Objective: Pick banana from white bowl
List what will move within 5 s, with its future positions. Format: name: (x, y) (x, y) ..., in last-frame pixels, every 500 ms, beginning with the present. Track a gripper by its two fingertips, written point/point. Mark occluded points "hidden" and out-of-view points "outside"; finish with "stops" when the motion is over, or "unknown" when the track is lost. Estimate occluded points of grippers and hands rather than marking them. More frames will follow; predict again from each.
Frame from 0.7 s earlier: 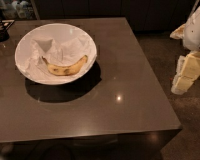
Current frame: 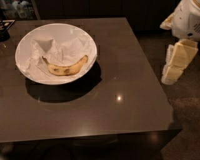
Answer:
white robot gripper with tan fingers: (166, 82)/(161, 27) (153, 70)/(141, 16) (147, 64)/(134, 9) (130, 63)/(117, 9) (118, 61)/(105, 9) (108, 60)/(96, 10) (95, 62)/(84, 17) (88, 61)/(79, 23) (84, 62)/(75, 30) (81, 66)/(72, 39) (79, 69)/(70, 45)

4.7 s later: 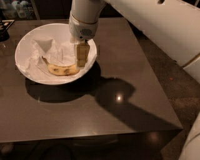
yellow banana: (66, 68) (66, 68) (66, 68) (66, 68) (66, 68) (66, 68) (65, 68) (65, 68) (64, 67) (63, 65) (62, 58)
white robot gripper with tan fingers: (80, 68)/(71, 42) (78, 69)/(70, 46) (76, 71)/(69, 50) (74, 73)/(68, 54) (74, 75)/(68, 57) (73, 77)/(67, 60) (72, 76)/(68, 64) (72, 74)/(70, 66) (72, 73)/(70, 65) (73, 70)/(69, 62) (74, 64)/(68, 53)

